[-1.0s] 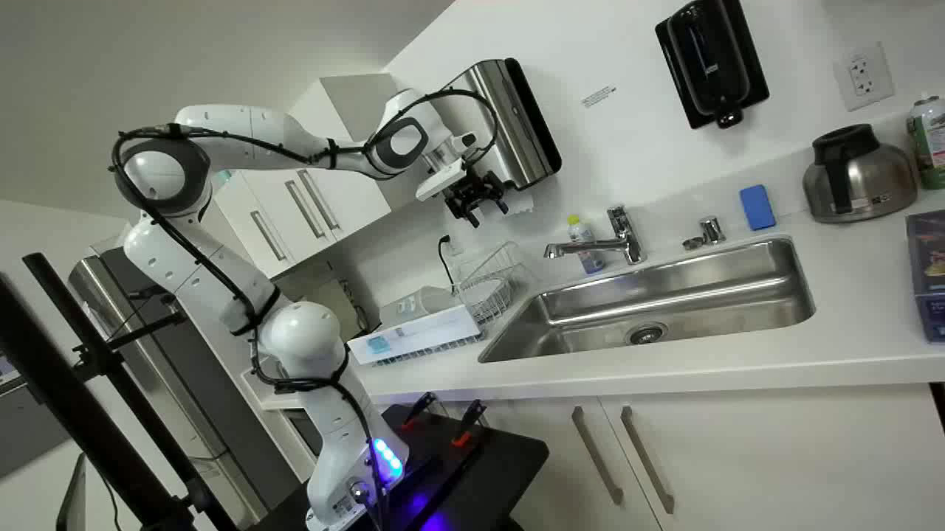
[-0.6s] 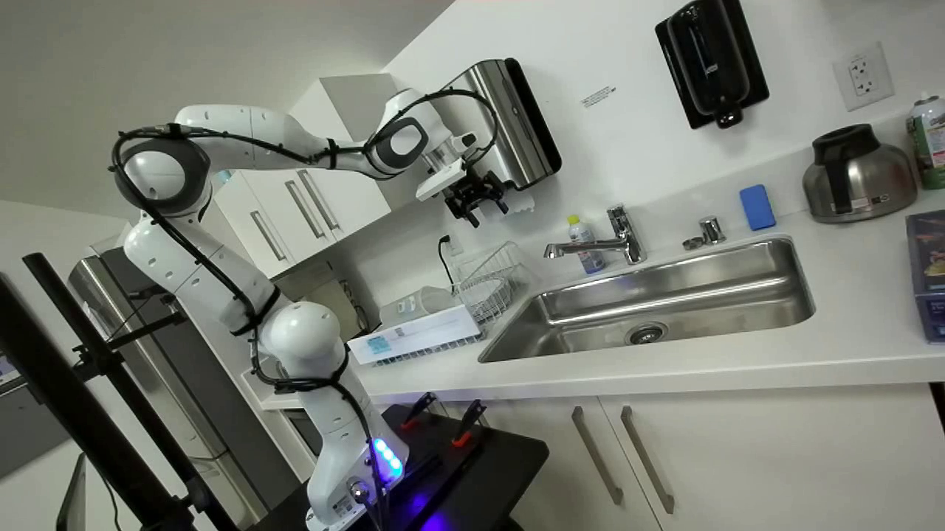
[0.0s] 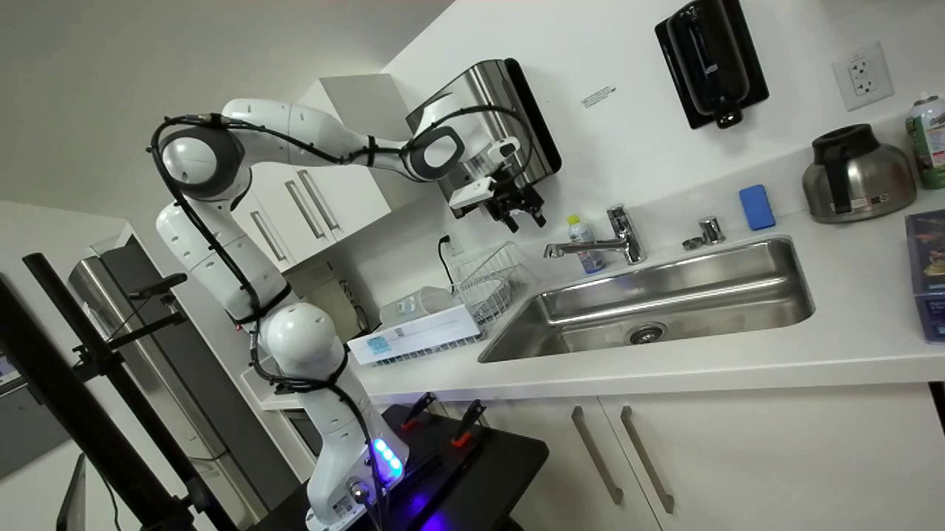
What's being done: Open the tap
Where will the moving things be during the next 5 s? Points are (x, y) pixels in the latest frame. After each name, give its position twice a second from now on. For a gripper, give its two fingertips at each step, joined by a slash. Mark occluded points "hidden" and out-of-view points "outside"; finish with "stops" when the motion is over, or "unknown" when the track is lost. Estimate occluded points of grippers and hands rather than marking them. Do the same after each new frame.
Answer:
gripper: (543, 224)/(518, 230) (574, 239)/(550, 233) (575, 238)/(550, 232) (598, 238)/(575, 225) (612, 232)/(593, 208) (613, 233)/(597, 208) (598, 221)/(589, 191) (605, 216)/(595, 188) (612, 220)/(601, 193) (615, 216)/(603, 189) (616, 215)/(610, 202)

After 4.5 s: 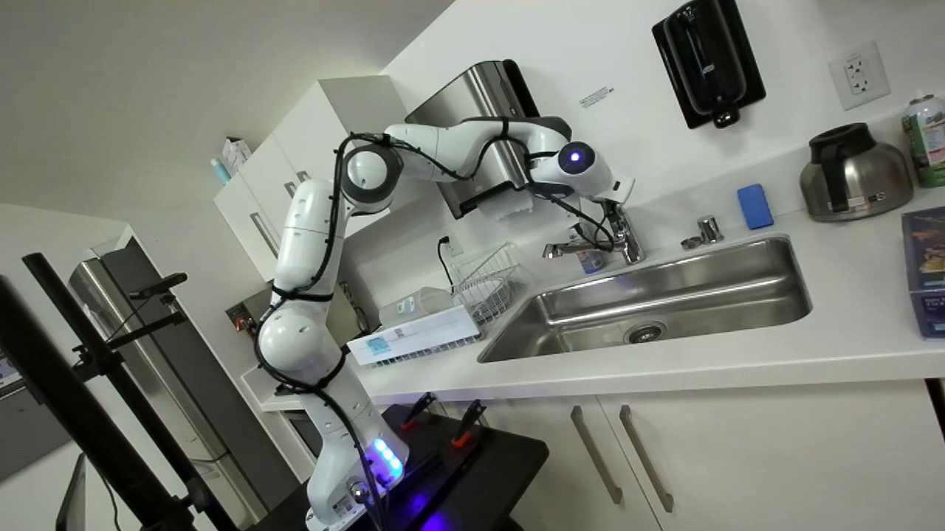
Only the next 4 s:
gripper: (616, 216)/(604, 189) (616, 214)/(611, 203) (613, 206)/(612, 203) (611, 202)/(609, 200) (610, 200)/(609, 198) (610, 199)/(608, 196) (609, 198)/(608, 196) (615, 177)/(608, 165) (606, 170)/(592, 148)

